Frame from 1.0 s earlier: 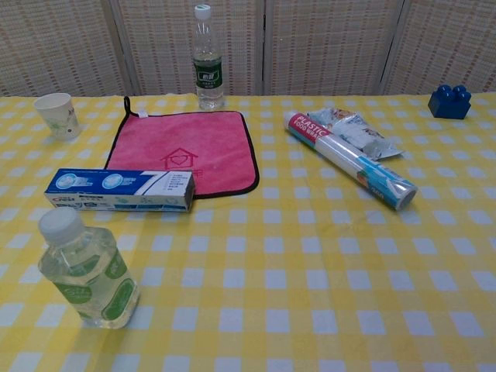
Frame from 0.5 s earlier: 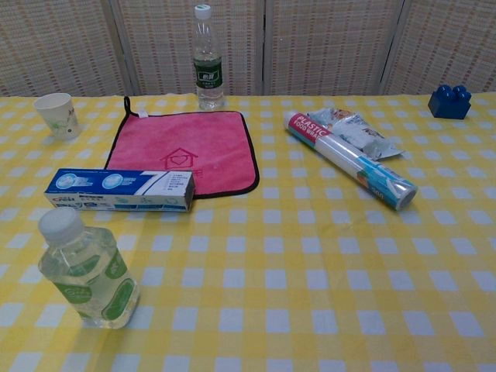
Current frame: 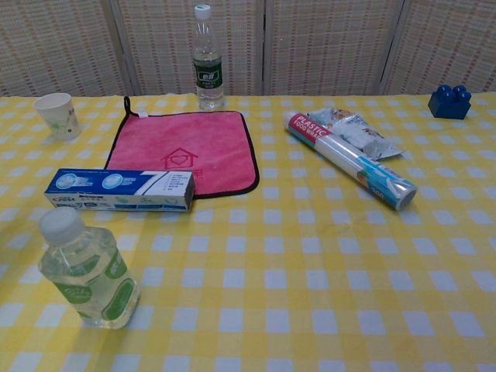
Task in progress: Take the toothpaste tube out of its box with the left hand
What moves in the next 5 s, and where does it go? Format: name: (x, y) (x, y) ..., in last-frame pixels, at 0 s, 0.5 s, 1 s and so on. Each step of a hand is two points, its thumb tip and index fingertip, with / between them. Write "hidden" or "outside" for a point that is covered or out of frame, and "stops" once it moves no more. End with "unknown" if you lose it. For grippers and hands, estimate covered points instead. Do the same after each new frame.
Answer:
blue and white toothpaste box: (119, 190) (119, 190) (119, 190) (117, 188) (102, 170) (69, 123) (46, 105) (50, 109) (43, 104) (33, 91) (8, 39)
left robot hand: outside (60, 168)/(109, 104) (102, 204)/(149, 153) (100, 200)/(134, 160) (86, 182)/(114, 146) (34, 130)/(76, 95) (18, 103)/(61, 72) (25, 108)/(70, 74) (20, 99)/(68, 64) (8, 76)/(57, 40) outside

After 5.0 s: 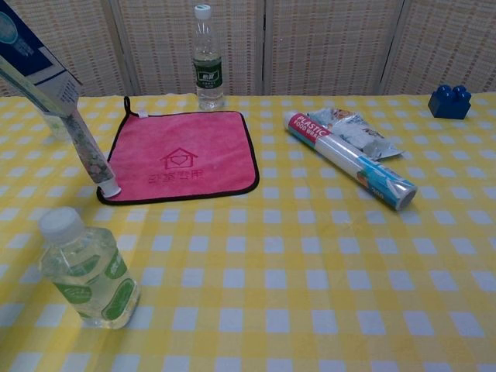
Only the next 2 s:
blue and white toothpaste box: (8, 39) (25, 22) (120, 113) (137, 193) (101, 234)
small white toothpaste tube: (89, 153) (82, 167) stops
left robot hand: outside outside (82, 105)/(135, 60) (108, 181)/(168, 132) (69, 168)/(132, 105)

